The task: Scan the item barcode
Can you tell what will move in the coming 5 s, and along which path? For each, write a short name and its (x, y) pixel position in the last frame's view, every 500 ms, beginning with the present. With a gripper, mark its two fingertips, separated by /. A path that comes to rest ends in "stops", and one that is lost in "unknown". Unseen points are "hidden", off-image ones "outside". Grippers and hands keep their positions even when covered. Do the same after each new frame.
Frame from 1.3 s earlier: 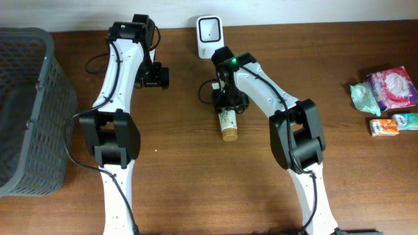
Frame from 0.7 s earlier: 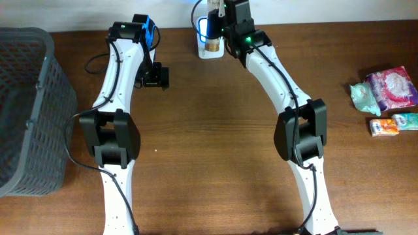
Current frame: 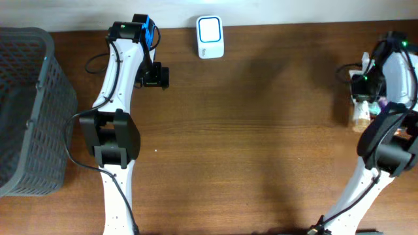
white tube with gold cap: (360, 99) (349, 107) stops
robot's right gripper: (359, 96)/(359, 96) (364, 65)/(404, 72) (320, 150)/(355, 160) (286, 156)/(318, 146) (285, 177)/(318, 161) (281, 165)/(313, 148) (291, 146)/(324, 138) (297, 142)/(330, 138) stops

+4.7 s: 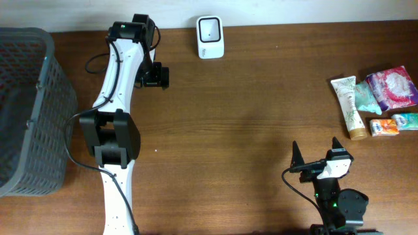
robot's left gripper: (134, 90)/(164, 89) (134, 90)/(164, 89) (131, 92)/(162, 91) (120, 118)/(155, 116) (125, 157)/(158, 156) (112, 148)/(146, 146) (111, 150)/(146, 150) (103, 151)/(138, 149) stops

